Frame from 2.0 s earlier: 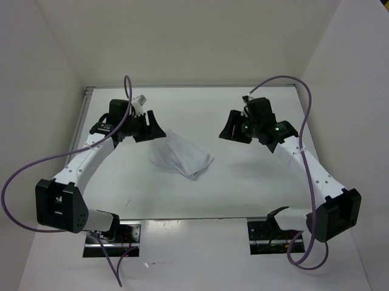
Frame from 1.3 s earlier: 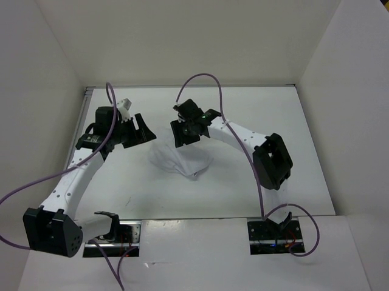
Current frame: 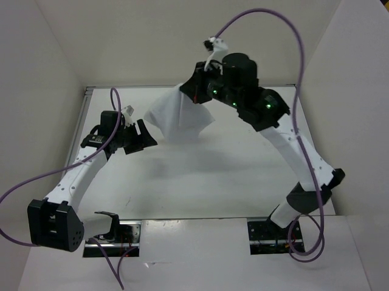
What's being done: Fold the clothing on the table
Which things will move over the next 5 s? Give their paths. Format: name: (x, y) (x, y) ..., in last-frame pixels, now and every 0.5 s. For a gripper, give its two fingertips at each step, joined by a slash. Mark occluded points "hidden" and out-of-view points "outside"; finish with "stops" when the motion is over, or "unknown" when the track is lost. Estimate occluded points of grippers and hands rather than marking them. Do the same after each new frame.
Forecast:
white cloth: (179, 115) (189, 107) (198, 100) (203, 129) (204, 132) (204, 132) (201, 151) (200, 160) (200, 161) (200, 160) (200, 158)
robot's right gripper: (180, 88)/(180, 88) (184, 110)/(184, 110) (190, 71)/(190, 71) (217, 150)/(228, 148) (227, 124)/(238, 126) (198, 126)/(200, 126) (187, 157)/(188, 157) (203, 128)/(214, 129) (207, 140)/(215, 139) (206, 140)/(212, 139) (203, 147)/(205, 146)

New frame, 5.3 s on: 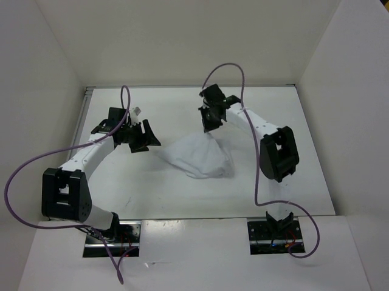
white cloth: (199, 156) (190, 142) (181, 127) (187, 140) (198, 159) (199, 159) (200, 159) (200, 160) (195, 130) (198, 119) (198, 129)
robot's left gripper: (149, 149)/(160, 144) (152, 147)/(162, 142) (147, 145)/(157, 139) (143, 143)/(153, 137) (149, 138)/(157, 134) (166, 121)/(173, 119) (171, 129)/(178, 127) (187, 130)/(187, 130) (165, 89)/(165, 89) (160, 87)/(160, 87) (152, 102)/(152, 102)
robot's right gripper: (206, 130)/(206, 130) (209, 84)/(209, 84) (173, 119)/(173, 119) (219, 86)/(219, 86) (230, 129)/(230, 129) (230, 129)/(230, 129) (230, 124)/(230, 124) (229, 127)/(229, 127) (239, 111)/(239, 111) (241, 83)/(241, 83) (253, 99)/(253, 99)

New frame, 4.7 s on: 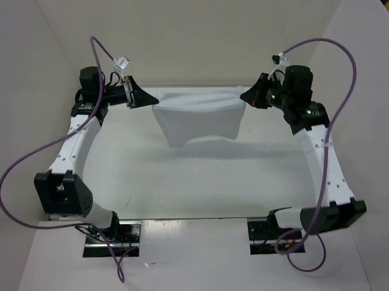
white cloth: (199, 115) (197, 138) (195, 146) (195, 135) (196, 146) (196, 149) stops
robot's left gripper: (158, 100)/(158, 100) (158, 101)/(158, 101) (170, 114)/(170, 114) (169, 116)/(169, 116) (168, 132)/(168, 132) (166, 146)/(170, 143) (165, 147)/(168, 144) (165, 137)/(165, 137) (169, 127)/(169, 127) (168, 133)/(168, 133) (166, 142)/(166, 142)
robot's right gripper: (242, 95)/(242, 95) (240, 100)/(240, 100) (228, 114)/(228, 114) (225, 118)/(225, 118) (228, 134)/(228, 134) (227, 144)/(231, 145) (225, 146)/(229, 147) (226, 129)/(226, 129) (210, 126)/(210, 126) (193, 137)/(193, 137) (190, 135)/(190, 135)

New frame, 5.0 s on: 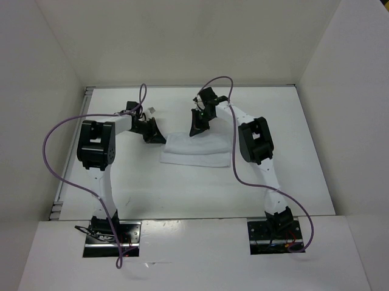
white cloth: (196, 149) (196, 154) (190, 165) (190, 165) (189, 165) (187, 165) (186, 165) (188, 165) (193, 157) (200, 148) (200, 148)
robot's left gripper: (166, 142)/(166, 142) (168, 141)/(168, 141) (169, 140)/(169, 140) (169, 138)/(169, 138) (165, 129)/(165, 129) (157, 130)/(157, 130) (153, 140)/(153, 140) (149, 145)/(149, 145) (158, 157)/(158, 157) (161, 158)/(161, 158) (161, 153)/(161, 153)
robot's right gripper: (190, 136)/(190, 136) (188, 143)/(188, 143) (180, 153)/(180, 153) (165, 160)/(165, 160) (188, 140)/(188, 140) (176, 167)/(176, 167) (187, 159)/(190, 159) (187, 163)/(190, 163) (198, 148)/(200, 149) (192, 143)/(195, 144) (183, 158)/(186, 158)

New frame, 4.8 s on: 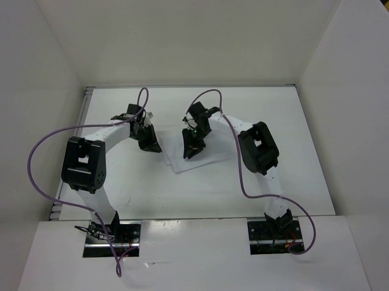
robot's left gripper: (161, 151)/(161, 151) (163, 155)/(165, 154) (169, 162)/(176, 158) (173, 170)/(181, 167) (168, 174)/(176, 171) (169, 172)/(177, 169) (174, 172)/(176, 171) (178, 172)/(178, 172) (178, 172)/(178, 172) (180, 166)/(180, 166) (174, 142)/(174, 142)
robot's right gripper: (185, 158)/(188, 158) (178, 158)/(183, 157) (229, 137)/(235, 139) (237, 143)/(243, 145) (235, 152)/(240, 154) (232, 151)/(237, 154) (231, 154)/(236, 157) (231, 154)/(235, 156) (234, 153)/(237, 155) (236, 146)/(236, 146) (236, 131)/(236, 131)

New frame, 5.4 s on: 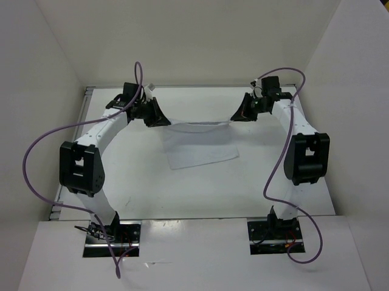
white cloth: (199, 143) (199, 142) (200, 144) (200, 148) (201, 152) (204, 156) (206, 160) (209, 162) stops
robot's left gripper: (170, 123)/(170, 123) (169, 128)/(169, 128) (168, 147)/(168, 147) (171, 152)/(171, 152) (177, 163)/(177, 163) (182, 171)/(182, 171) (190, 183)/(190, 183) (197, 193)/(197, 193) (199, 202)/(203, 202) (197, 175)/(202, 175) (188, 172)/(188, 172)
robot's right gripper: (232, 119)/(232, 119) (229, 121)/(229, 121) (229, 140)/(229, 140) (231, 143)/(231, 143) (232, 144)/(232, 144) (233, 144)/(233, 144) (236, 142)/(236, 142) (239, 144)/(239, 144) (241, 147)/(241, 147) (244, 133)/(248, 135) (235, 139)/(235, 139)

